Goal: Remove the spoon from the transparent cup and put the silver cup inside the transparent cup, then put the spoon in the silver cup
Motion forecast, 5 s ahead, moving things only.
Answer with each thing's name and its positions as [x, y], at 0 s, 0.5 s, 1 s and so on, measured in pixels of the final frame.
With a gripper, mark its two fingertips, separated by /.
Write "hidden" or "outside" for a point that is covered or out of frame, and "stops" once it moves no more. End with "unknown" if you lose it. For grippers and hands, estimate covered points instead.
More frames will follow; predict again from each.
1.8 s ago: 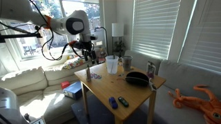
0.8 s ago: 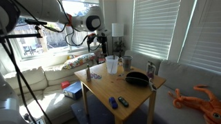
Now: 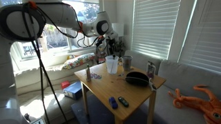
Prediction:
metal spoon: [113, 63] [113, 63] [113, 63] [113, 63] [113, 61] [114, 56] [114, 51] [114, 47] [113, 53] [110, 66] [108, 74]
gripper: [115, 57]/[116, 52] [115, 56]/[117, 53] [114, 57]/[116, 53] [115, 56]/[115, 55] [115, 55]/[115, 55] [115, 50]/[115, 50] [114, 45]/[114, 45] [115, 38]/[115, 38] [116, 43]/[116, 43] [115, 59]/[115, 59] [115, 68]/[115, 68]

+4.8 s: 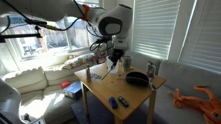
metal spoon: [108, 72] [106, 76] [105, 80] stops
gripper: [115, 66]/[115, 66] [115, 72]/[115, 72] [116, 79]/[116, 79] [116, 82]/[117, 81] [118, 70]/[122, 66] [116, 60]/[120, 54] [118, 61]/[121, 55] [126, 62]/[126, 57] [127, 62]/[126, 57] [127, 64]/[127, 61] [127, 63]/[127, 62]

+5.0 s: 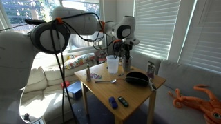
silver cup: [126, 64] [128, 59] [123, 55] [117, 51] [113, 52] [113, 60] [113, 64] [113, 64] [113, 64] hidden hidden
gripper: [127, 63]/[127, 62] [129, 58]/[129, 58] [126, 45]/[126, 44] [118, 44]/[118, 44] [114, 50]/[114, 50] [113, 56]/[113, 55] [115, 59]/[115, 56] [111, 69]/[114, 66] [107, 79]/[110, 76] [107, 85]/[110, 81] [108, 83]/[109, 81]

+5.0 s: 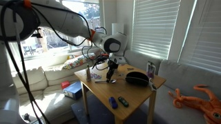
metal spoon: [106, 82] [107, 80] [112, 68] [117, 50] [118, 50] [118, 54] [116, 57] [115, 59] [114, 61] [113, 62] [112, 64]
gripper: [108, 83]/[109, 81] [109, 81]/[109, 81] [115, 68]/[115, 68] [120, 49]/[120, 48] [120, 48]/[120, 48] [120, 52]/[120, 52] [118, 54]/[118, 54] [116, 57]/[116, 57] [115, 59]/[115, 58] [115, 60]/[115, 60] [115, 60]/[114, 59]

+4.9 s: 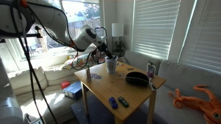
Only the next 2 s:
gripper: [115, 60]/[114, 59] [114, 59]/[113, 56] [112, 52]/[111, 49] [115, 45]/[111, 43] [116, 44]/[112, 43]

